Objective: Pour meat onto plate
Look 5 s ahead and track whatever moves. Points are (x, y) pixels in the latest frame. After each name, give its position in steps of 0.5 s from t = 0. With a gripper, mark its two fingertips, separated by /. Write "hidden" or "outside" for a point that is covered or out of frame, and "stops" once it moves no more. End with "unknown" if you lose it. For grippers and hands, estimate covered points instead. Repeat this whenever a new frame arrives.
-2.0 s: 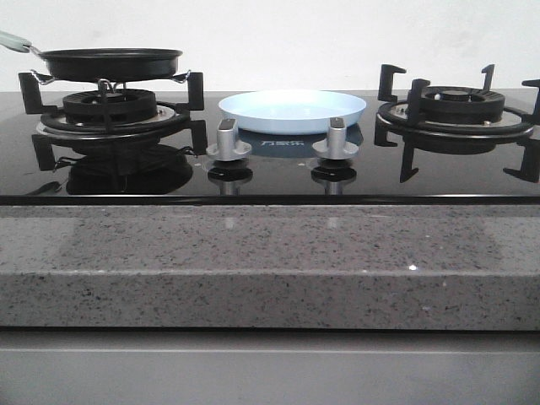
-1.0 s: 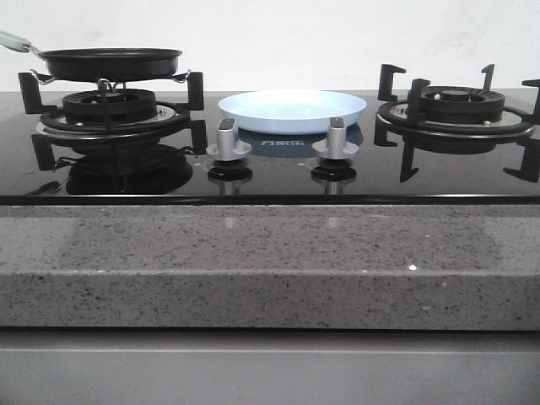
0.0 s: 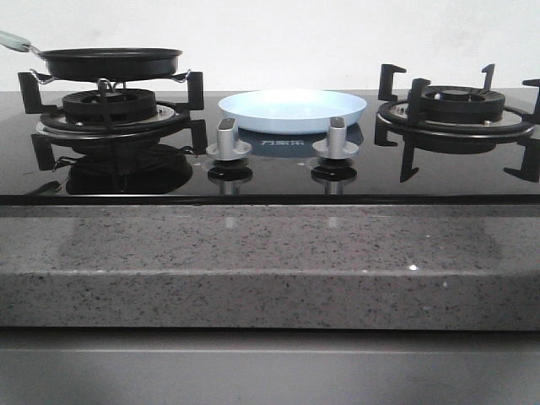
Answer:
light blue plate: (293, 111) (293, 111) (293, 111) (293, 111) (293, 111) (293, 111) (293, 111) (285, 117) (284, 96) (285, 44) (303, 95)
robot's right gripper: outside outside outside outside (414, 19)/(451, 24) (361, 65)/(388, 71) (346, 100)/(371, 106) (349, 106)/(352, 106) (352, 74)/(353, 75) (373, 18)/(375, 19) (393, 65)/(395, 66)

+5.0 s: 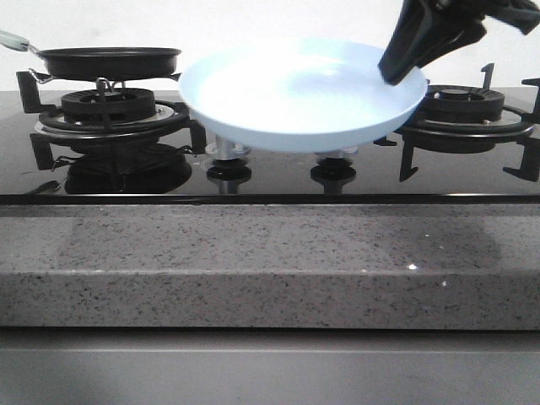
light blue plate: (303, 94) (289, 123) stops
black frying pan: (106, 63) (106, 63) (106, 63) (106, 63) (106, 63) (106, 63) (106, 63) (106, 63) (107, 60) (139, 46) (189, 26)
brown meat slices: hidden hidden hidden hidden hidden hidden hidden hidden (103, 62) (135, 53) (188, 41)
robot's left gripper: outside outside outside outside outside outside (6, 55)/(19, 4) (16, 46)/(22, 9) (20, 21)/(21, 11) outside outside
robot's right gripper: (393, 63)/(395, 64) (379, 89)/(381, 90) stops

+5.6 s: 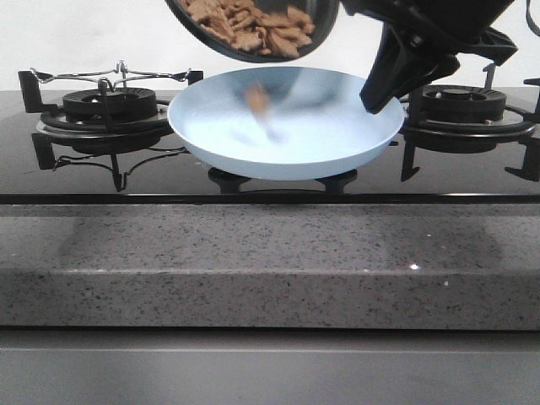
black frying pan: (248, 3) (249, 8) (252, 6) (208, 4) (130, 4) (104, 26) (109, 61) (104, 62) (110, 63) stops
brown meat slices: (250, 27) (254, 80) (264, 113) (268, 119) stops
robot's left gripper: outside outside outside outside outside outside (14, 24)/(16, 15) (1, 43)/(12, 8) outside outside outside

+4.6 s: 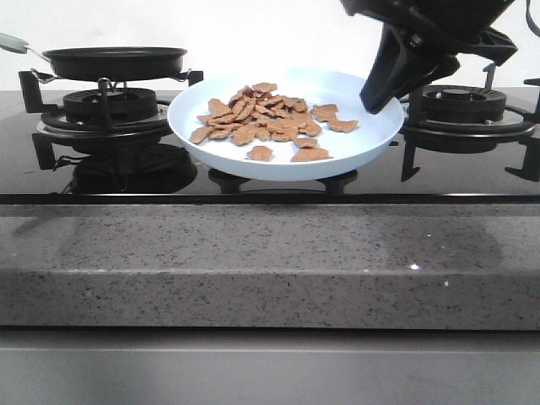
light blue plate: (286, 124) (286, 124) (286, 124) (298, 66) (296, 60) (290, 93) (289, 121) stops
brown meat slices: (268, 119) (268, 119) (268, 119) (282, 62) (283, 56) (279, 91) (278, 119) stops
robot's right gripper: (376, 92)/(379, 93) (376, 92)/(379, 93) (376, 92)/(379, 93) (375, 31)/(377, 32) (367, 30)/(369, 31) (354, 91)/(355, 92) (348, 68)/(368, 76) outside outside outside outside

